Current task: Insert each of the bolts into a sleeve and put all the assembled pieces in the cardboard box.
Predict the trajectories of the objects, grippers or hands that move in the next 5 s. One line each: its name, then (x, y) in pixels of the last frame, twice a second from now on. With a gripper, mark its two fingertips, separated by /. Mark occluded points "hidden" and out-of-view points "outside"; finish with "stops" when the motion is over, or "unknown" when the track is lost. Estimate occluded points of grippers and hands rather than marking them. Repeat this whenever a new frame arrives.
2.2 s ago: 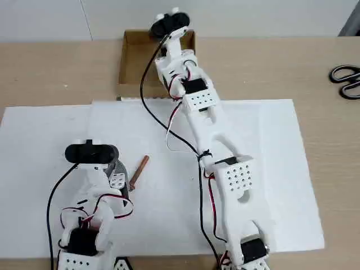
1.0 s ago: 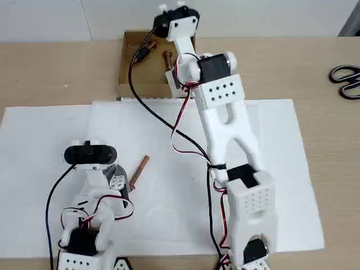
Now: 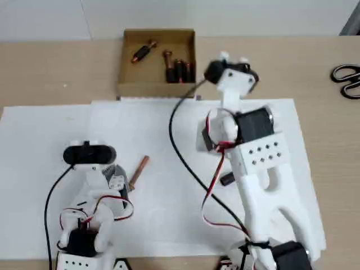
black sleeve: (228, 178) (228, 178) (228, 178) (228, 178) (227, 178) (226, 177) (225, 176) (228, 176) (237, 177) (245, 177) (250, 178)
left gripper: (112, 164)/(117, 165) (114, 164)/(118, 165) (114, 164)/(118, 165) (114, 164)/(118, 165) (114, 164)/(118, 165) (114, 164)/(118, 165) (114, 164)/(118, 165) (109, 157)/(114, 158) (98, 140)/(104, 140) (87, 122)/(93, 122) (88, 121)/(95, 121)
right gripper: (214, 145)/(227, 147) (215, 161)/(228, 169) (212, 167)/(226, 178) (220, 168)/(233, 182) (222, 170)/(233, 183) (222, 170)/(232, 183) (222, 169)/(231, 182) (225, 169)/(234, 182) (233, 170)/(242, 181) (241, 170)/(251, 181) (246, 171)/(256, 182)

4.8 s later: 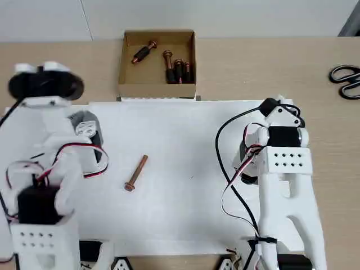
copper bolt: (137, 173) (137, 173) (137, 173) (137, 173) (137, 173) (137, 173) (137, 173) (137, 171) (134, 165) (151, 153) (153, 155)
black sleeve: (250, 177) (250, 178) (250, 180) (250, 180) (249, 179) (249, 178) (245, 178) (243, 177) (243, 175) (250, 174) (252, 174)
left gripper: (80, 111)/(87, 111) (99, 134)/(106, 136) (118, 157)/(126, 161) (129, 171)/(137, 177) (128, 172)/(137, 179) (127, 173)/(137, 181) (127, 176)/(135, 182) (129, 177)/(137, 182) (127, 170)/(133, 177) (134, 155)/(137, 165) (137, 151)/(136, 162)
right gripper: (246, 170)/(256, 181) (246, 172)/(256, 182) (246, 173)/(256, 184) (246, 173)/(255, 184) (245, 172)/(255, 183) (245, 170)/(255, 182) (241, 170)/(250, 182) (239, 170)/(249, 181) (239, 168)/(248, 179) (246, 168)/(255, 179) (248, 168)/(258, 179)

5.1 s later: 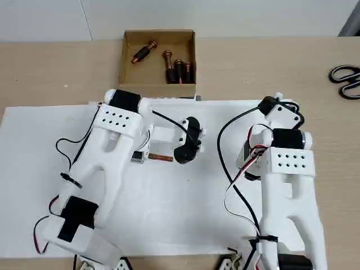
copper bolt: (153, 156) (154, 159) (155, 161) (155, 161) (155, 161) (155, 161) (155, 161) (155, 161) (155, 162) (156, 162) (155, 166)
left gripper: (137, 151)/(135, 161) (137, 148)/(135, 158) (137, 140)/(138, 150) (132, 130)/(140, 135) (130, 147)/(140, 148) (134, 166)/(145, 165) (136, 168)/(152, 163) (139, 168)/(163, 159) (129, 166)/(153, 155) (137, 168)/(162, 159) (140, 168)/(157, 163)
right gripper: (249, 168)/(258, 179) (249, 168)/(258, 179) (249, 168)/(258, 179) (249, 168)/(258, 180) (251, 171)/(261, 182) (259, 172)/(270, 179) (263, 172)/(275, 179) (264, 174)/(276, 181) stops

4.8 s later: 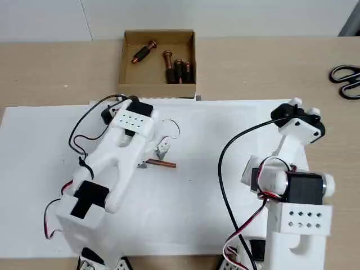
copper bolt: (156, 163) (152, 172) (152, 172) (153, 155) (153, 138) (126, 120) (99, 103) (95, 117) (98, 134) (122, 141) (146, 149)
black sleeve: hidden hidden hidden hidden hidden hidden (234, 146) (221, 151) (202, 158) (181, 165) (167, 171)
left gripper: (139, 167)/(160, 160) (141, 168)/(151, 166) (141, 169)/(152, 165) (143, 150)/(154, 147) (146, 131)/(155, 129) (119, 115)/(131, 114) (93, 99)/(106, 98) (84, 113)/(99, 109) (81, 130)/(98, 124) (104, 136)/(121, 130) (128, 142)/(145, 138)
right gripper: (265, 176)/(277, 183) (265, 176)/(277, 183) (265, 176)/(277, 183) (257, 174)/(270, 179) (249, 172)/(263, 176) (239, 161)/(253, 162) (229, 150)/(244, 147) (214, 153)/(229, 149) (195, 160)/(210, 154) (173, 167)/(188, 159) (158, 172)/(172, 162)

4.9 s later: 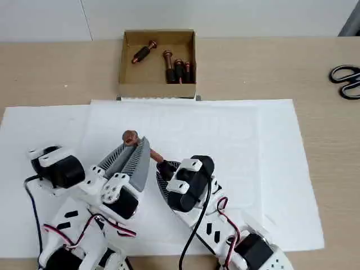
copper bolt: (145, 148) (148, 154) (151, 153) (155, 157) (159, 160) (163, 164) (162, 164) (162, 164) (162, 166) (163, 167) (167, 167)
left gripper: (127, 141)/(144, 137) (132, 147)/(149, 142) (138, 146)/(154, 142) (144, 150)/(160, 149) (150, 154)/(166, 155) (156, 158)/(172, 162) (156, 157)/(173, 162) (154, 156)/(171, 162) (151, 153)/(168, 158) (147, 149)/(164, 154) (127, 146)/(140, 149)

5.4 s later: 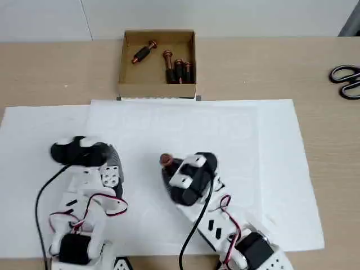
copper bolt: (170, 165) (203, 150) (213, 150) (217, 134) (214, 98) (206, 51) (193, 37) (184, 47) (177, 59) (173, 67) (175, 67)
black sleeve: (172, 169) (204, 154) (213, 154) (217, 138) (215, 103) (207, 55) (193, 40) (184, 48) (178, 62) (174, 70) (176, 68)
long bolt with black sleeve: (169, 67) (169, 67) (169, 67) (169, 67) (169, 67) (169, 67) (169, 67) (169, 68) (160, 69) (147, 70) (147, 70)
bolt with black sleeve: (179, 71) (179, 71) (179, 71) (179, 71) (179, 71) (179, 71) (179, 71) (178, 72) (171, 73) (164, 74) (165, 74)
left gripper: (103, 145)/(111, 145) (111, 148)/(118, 149) (103, 145)/(109, 145) (94, 157)/(100, 157) (104, 158)/(109, 158) (116, 160)/(121, 160) stops
right gripper: (163, 171)/(177, 160) (195, 153)/(210, 149) (205, 153)/(220, 150) (209, 136)/(225, 133) (207, 103)/(222, 99) (200, 58)/(214, 53) (187, 43)/(200, 39) (178, 49)/(192, 45) (177, 47)/(195, 44) (187, 40)/(205, 38) (199, 37)/(217, 35)

